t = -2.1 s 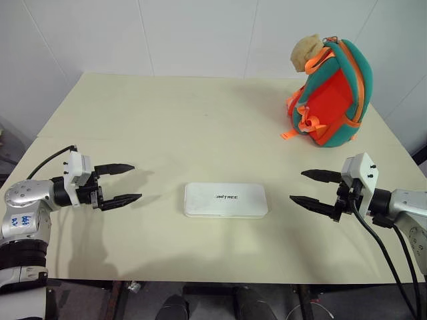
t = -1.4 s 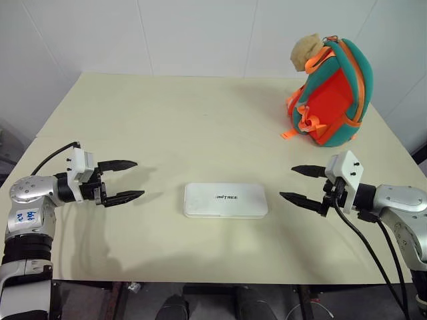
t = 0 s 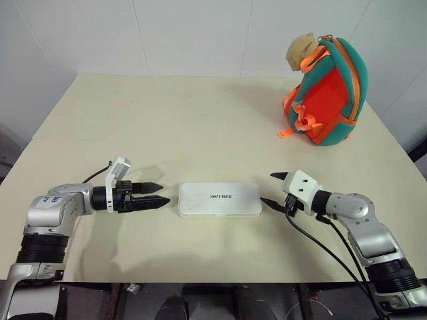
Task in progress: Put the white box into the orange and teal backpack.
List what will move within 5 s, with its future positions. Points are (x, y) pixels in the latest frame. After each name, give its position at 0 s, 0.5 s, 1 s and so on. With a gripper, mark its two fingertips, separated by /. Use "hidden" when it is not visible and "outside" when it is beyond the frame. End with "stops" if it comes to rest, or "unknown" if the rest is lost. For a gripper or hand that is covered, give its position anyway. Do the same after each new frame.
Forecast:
white box: (220, 199) (220, 199) (220, 199) (218, 195) (219, 192) (220, 193) (216, 186) (210, 175) (206, 165) (208, 164) (210, 166)
left gripper: (163, 187)/(171, 200) (173, 200)/(177, 199) (180, 201)/(186, 198) (187, 196)/(193, 193) (187, 191)/(193, 187) (187, 193)/(193, 191) (184, 188)/(190, 186) (178, 178)/(184, 175) (174, 172)/(179, 168) (175, 173)/(180, 168) (177, 174)/(182, 170)
right gripper: (270, 175)/(260, 198) (269, 175)/(260, 198) (269, 175)/(259, 199) (268, 175)/(258, 199) (269, 176)/(260, 200) (270, 180)/(260, 203) (275, 174)/(263, 198) (288, 161)/(272, 182) (323, 137)/(299, 149) (357, 118)/(330, 124) (361, 109)/(338, 115)

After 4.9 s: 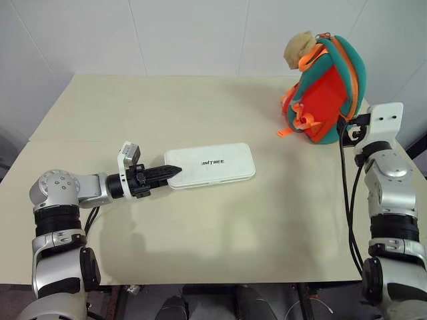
white box: (209, 165) (210, 167) (209, 168) (208, 170) (206, 172) (204, 172) (204, 172) (206, 172) (209, 172) (211, 170) (204, 171)
orange and teal backpack: (325, 92) (318, 89) (312, 87) (311, 87) (310, 87) (308, 87) (305, 87) (301, 89) (306, 98) (307, 117) (313, 148)
tan plush zipper charm: (300, 50) (292, 47) (285, 46) (284, 46) (283, 46) (281, 46) (278, 47) (275, 47) (279, 54) (283, 66) (282, 93)
left gripper: (177, 174)/(182, 169) (177, 175)/(183, 171) (177, 177)/(182, 172) (175, 179)/(181, 174) (174, 181)/(179, 176) (172, 182)/(177, 177) (172, 181)/(177, 177) (174, 181)/(179, 176) (177, 179)/(182, 175) (179, 176)/(185, 172) (174, 175)/(179, 171)
right gripper: (363, 111)/(339, 116) (356, 105)/(333, 111) (348, 99)/(326, 105) (342, 99)/(320, 106) (337, 99)/(315, 106) (333, 99)/(316, 106) (331, 101)/(322, 105) (328, 103)/(319, 106) (332, 116)/(322, 118) (333, 137)/(320, 137) (348, 186)/(331, 183)

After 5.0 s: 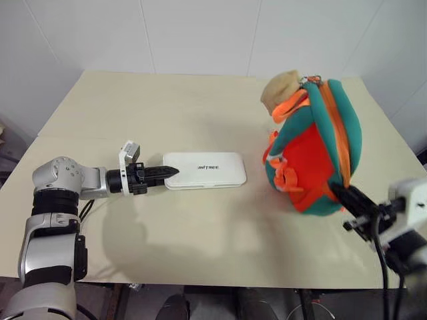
white box: (204, 171) (204, 170) (205, 169) (201, 171) (193, 173) (181, 149) (173, 146) (171, 151) (172, 155) (173, 157) (172, 154)
orange and teal backpack: (313, 148) (314, 160) (317, 165) (320, 165) (322, 165) (321, 164) (325, 154) (325, 150) (333, 149) (334, 151) (326, 157)
tan plush zipper charm: (282, 93) (278, 106) (279, 110) (281, 110) (284, 110) (283, 110) (295, 98) (300, 91) (305, 90) (300, 92) (281, 111)
left gripper: (174, 175)/(179, 171) (174, 173)/(179, 170) (174, 173)/(180, 170) (170, 175)/(176, 172) (161, 177)/(167, 173) (145, 157)/(150, 152) (136, 155)/(141, 149) (135, 160)/(141, 155) (137, 164)/(143, 159) stops
right gripper: (348, 186)/(331, 183) (348, 199)/(328, 202) (355, 211)/(331, 227) (324, 216)/(304, 239) (274, 203)/(259, 231) (286, 175)/(263, 191) (293, 152)/(268, 160) (295, 131)/(271, 136) (304, 126)/(282, 132) (297, 130)/(279, 135) (274, 152)/(262, 156)

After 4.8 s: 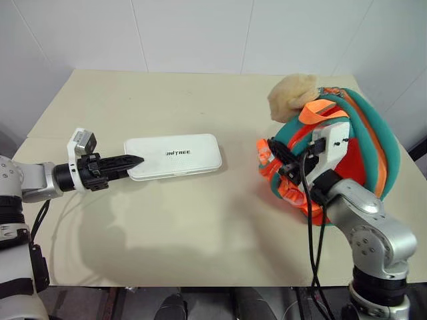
white box: (173, 157) (171, 149) (171, 148) (168, 137) (162, 125) (170, 135) (184, 140) (196, 142) (214, 160) (244, 171) hidden
orange and teal backpack: (332, 155) (318, 160) (304, 181) (294, 189) (292, 180) (292, 176) (293, 178) (293, 180) (292, 181) (291, 178) (289, 177)
tan plush zipper charm: (293, 98) (264, 131) (264, 169) (263, 187) (260, 175) (261, 170) (262, 172) (269, 179) (270, 185) (260, 175) (253, 167)
left gripper: (139, 165)/(144, 159) (137, 157)/(143, 152) (137, 156)/(142, 150) (131, 146)/(136, 143) (119, 134)/(124, 137) (121, 140)/(126, 148) (137, 142)/(141, 150) (145, 139)/(149, 149) (166, 149)/(167, 162) (210, 155)/(210, 168) (237, 159)/(237, 172)
right gripper: (281, 136)/(268, 139) (264, 176)/(254, 181) (291, 210)/(281, 225) (302, 225)/(293, 243) (292, 213)/(285, 227) (289, 208)/(282, 220) (287, 209)/(280, 222) (285, 210)/(277, 223) (282, 208)/(275, 221) (276, 206)/(269, 219) (271, 205)/(264, 218)

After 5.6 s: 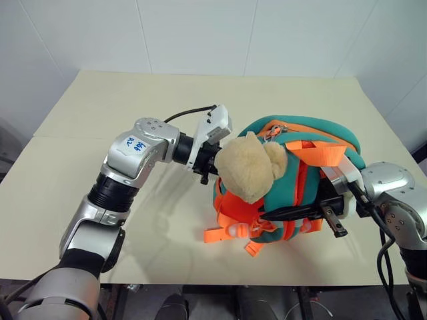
orange and teal backpack: (287, 177) (282, 175) (280, 174) (279, 172) (278, 170) (278, 169) (277, 171) (273, 170) (270, 170) (267, 166) (264, 165)
tan plush zipper charm: (250, 167) (250, 171) (251, 171) (250, 168) (249, 165) (251, 165) (237, 149) (192, 145) (174, 159) (172, 181) (173, 196)
left gripper: (250, 169)/(248, 183) (248, 165)/(239, 191) (203, 142)/(197, 179) (213, 137)/(212, 179) (238, 136)/(242, 183) (249, 149)/(254, 183) (230, 137)/(236, 161) (187, 135)/(194, 155) (172, 149)/(176, 167) (171, 172)/(171, 188) (173, 186)/(172, 201)
right gripper: (267, 204)/(260, 217) (265, 201)/(258, 214) (266, 200)/(259, 212) (266, 197)/(259, 210) (265, 195)/(258, 207) (264, 194)/(258, 205) (265, 196)/(258, 208) (266, 197)/(260, 209) (268, 197)/(261, 209) (262, 193)/(262, 202) (259, 192)/(259, 200)

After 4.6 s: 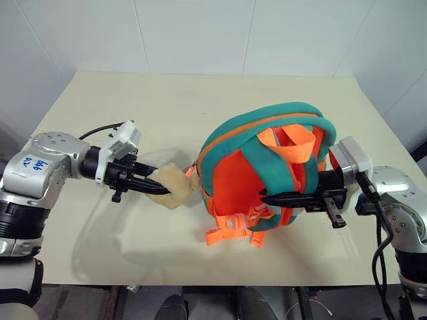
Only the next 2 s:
orange and teal backpack: (266, 165) (264, 165) (266, 168) (271, 173) (276, 178)
tan plush zipper charm: (171, 185) (174, 198) (179, 201) (185, 199) (191, 198)
left gripper: (171, 177)/(171, 192) (174, 188)/(172, 204) (170, 186)/(170, 203) (161, 176)/(162, 197) (151, 165)/(154, 190)
right gripper: (261, 192)/(262, 200) (258, 193)/(259, 199) (269, 192)/(267, 205) (289, 190)/(282, 214) (308, 188)/(296, 223)

